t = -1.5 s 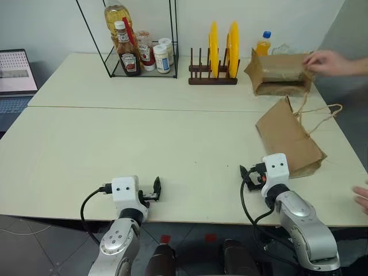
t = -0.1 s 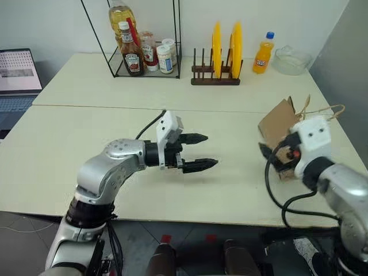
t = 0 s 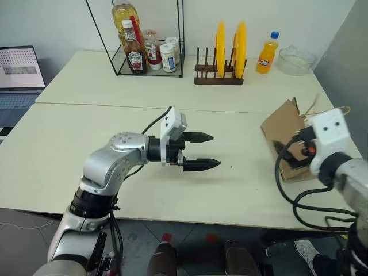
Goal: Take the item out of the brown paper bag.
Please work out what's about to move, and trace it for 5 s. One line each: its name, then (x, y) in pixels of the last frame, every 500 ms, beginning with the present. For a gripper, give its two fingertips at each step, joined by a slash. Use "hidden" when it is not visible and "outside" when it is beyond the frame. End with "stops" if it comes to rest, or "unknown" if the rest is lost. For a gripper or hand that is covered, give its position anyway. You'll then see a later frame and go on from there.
brown paper bag with twine handles: (294, 141) (294, 141) (293, 141) (293, 141) (292, 141) (280, 139) (238, 124) (212, 114) (220, 114) (228, 114) (230, 117)
left gripper: (214, 138)/(221, 163) (223, 133)/(227, 159) (232, 127)/(234, 155) (235, 124)/(236, 152) (230, 124)/(232, 152) (219, 121)/(223, 148) (180, 123)/(194, 144) (147, 131)/(171, 144) (156, 123)/(178, 138) (165, 116)/(186, 132) (171, 114)/(191, 131)
right gripper: (273, 141)/(301, 129) (283, 140)/(310, 129) (293, 140)/(318, 129) (296, 139)/(317, 128) (302, 141)/(313, 133) (288, 133)/(292, 130) (239, 108)/(241, 106) (204, 94)/(205, 91) (218, 95)/(220, 92) (232, 97)/(234, 94) (239, 113)/(245, 99)

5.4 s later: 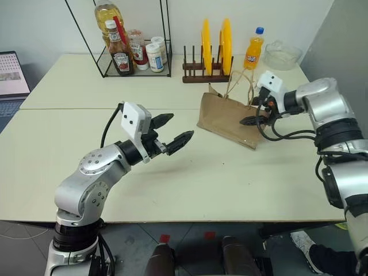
brown paper bag with twine handles: (232, 119) (232, 119) (219, 116) (195, 114) (165, 122) (163, 124) (163, 125) (164, 125) (162, 130) (158, 146) (155, 159)
left gripper: (174, 114)/(194, 131) (181, 118)/(200, 138) (176, 119)/(195, 139) (164, 122)/(185, 140) (139, 128)/(165, 144) (138, 129)/(164, 144) (131, 126)/(156, 140) (121, 93)/(144, 107) (124, 81)/(142, 98) (130, 109)/(137, 131) (136, 141)/(132, 169)
right gripper: (239, 122)/(250, 102) (240, 117)/(245, 111) (228, 113)/(231, 110) (205, 110)/(208, 107) (175, 118)/(177, 114) (172, 121)/(174, 108) (190, 114)/(195, 94) (203, 130)/(216, 109) (203, 149)/(222, 132) (208, 144)/(227, 127) (213, 141)/(230, 124)

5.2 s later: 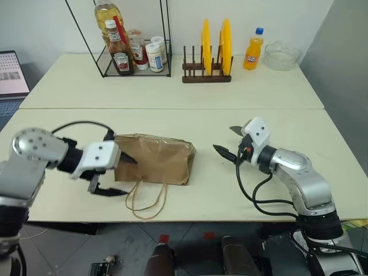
brown paper bag with twine handles: (155, 159) (155, 159) (155, 159) (155, 159) (155, 157) (156, 153) (156, 149) (156, 147) stops
left gripper: (137, 163)/(129, 193) (135, 170)/(123, 203) (144, 171)/(133, 203) (155, 173)/(148, 197) (158, 165)/(155, 169) (159, 155)/(157, 158) (161, 145)/(159, 148) (162, 142)/(160, 145) (160, 124)/(159, 127) (158, 86)/(157, 90) (156, 89)/(155, 92)
right gripper: (213, 145)/(229, 128) (211, 178)/(220, 152) (210, 181)/(219, 153) (208, 185)/(213, 157) (204, 200)/(200, 171) (186, 197)/(182, 177) (167, 194)/(163, 183) (153, 188)/(150, 181) (154, 188)/(153, 185) (156, 192)/(155, 189) (173, 197)/(169, 184)

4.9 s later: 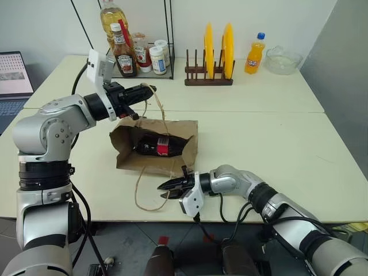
brown paper bag with twine handles: (156, 146) (155, 145) (157, 144) (156, 145) (157, 146) (161, 147) (160, 144) (162, 143) (161, 143) (163, 139) (163, 137)
cola bottle with red label: (162, 146) (160, 145) (163, 145) (161, 146) (161, 146) (162, 146) (161, 145) (165, 144) (177, 139) (220, 113) (248, 124)
left gripper: (156, 87)/(155, 91) (156, 92)/(155, 95) (157, 93)/(156, 96) (159, 96)/(158, 99) (161, 98)/(160, 100) (163, 95)/(162, 98) stops
right gripper: (160, 195)/(157, 188) (207, 202)/(201, 174) (158, 154)/(159, 151) (138, 153)/(139, 151) (143, 150)/(144, 144) (159, 154)/(162, 140) (155, 152)/(157, 137) (160, 152)/(161, 136) (175, 150)/(178, 130) (222, 128)/(229, 103) (247, 136)/(255, 115)

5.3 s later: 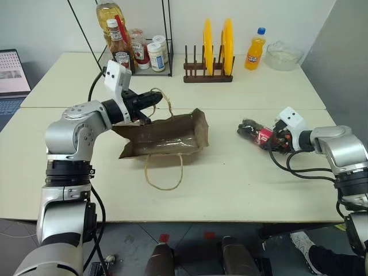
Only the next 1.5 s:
brown paper bag with twine handles: (163, 136) (162, 131) (161, 126) (162, 122)
cola bottle with red label: (262, 136) (259, 139) (254, 144) (253, 146)
left gripper: (163, 95)/(162, 98) (138, 96)/(146, 101) (107, 95)/(126, 103) (81, 118)/(108, 125)
right gripper: (258, 145)/(267, 128) (249, 147)/(263, 127) (237, 146)/(256, 128) (231, 150)/(255, 136)

